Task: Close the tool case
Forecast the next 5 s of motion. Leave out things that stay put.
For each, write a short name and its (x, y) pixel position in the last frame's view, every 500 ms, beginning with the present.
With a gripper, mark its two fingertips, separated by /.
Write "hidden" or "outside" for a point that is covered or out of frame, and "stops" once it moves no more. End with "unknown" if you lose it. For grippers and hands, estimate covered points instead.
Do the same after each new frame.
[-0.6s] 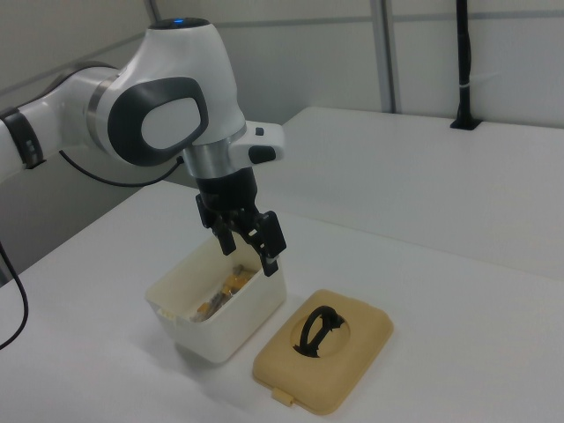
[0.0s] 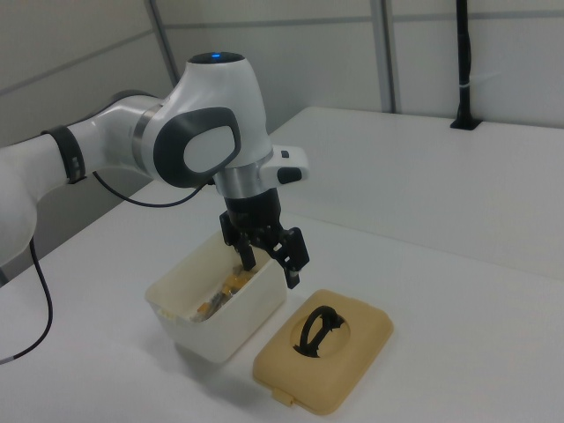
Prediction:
tan tool case lid with black handle: (323, 351) (323, 351) (323, 351) (323, 351) (323, 351) (324, 347) (312, 331) (269, 308) (226, 284) (210, 272) (213, 268)
gripper: (294, 284)/(253, 269) (325, 291)/(288, 276) (330, 314)/(295, 299) (322, 322)/(294, 310) (326, 328)/(310, 321) (319, 326)/(315, 324) (326, 297)/(321, 295) (266, 254)/(262, 253) (206, 246)/(202, 244) (199, 249)/(196, 247) (202, 245)/(199, 243)

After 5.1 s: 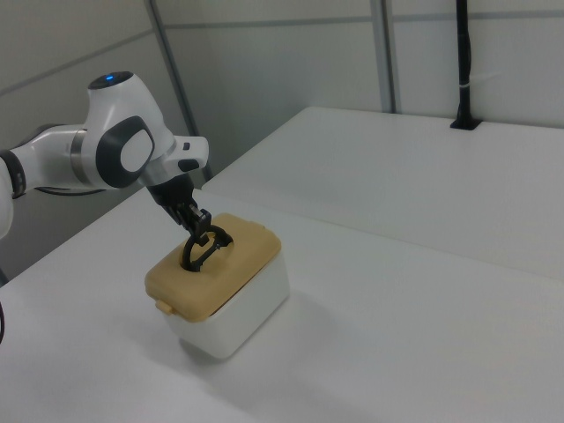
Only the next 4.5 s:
gripper: (204, 243)/(201, 241) (209, 245)/(206, 244) (221, 258)/(207, 251) (219, 244)/(191, 229) (273, 261)/(238, 246) (294, 259)/(256, 240) (293, 262)/(255, 242) stops

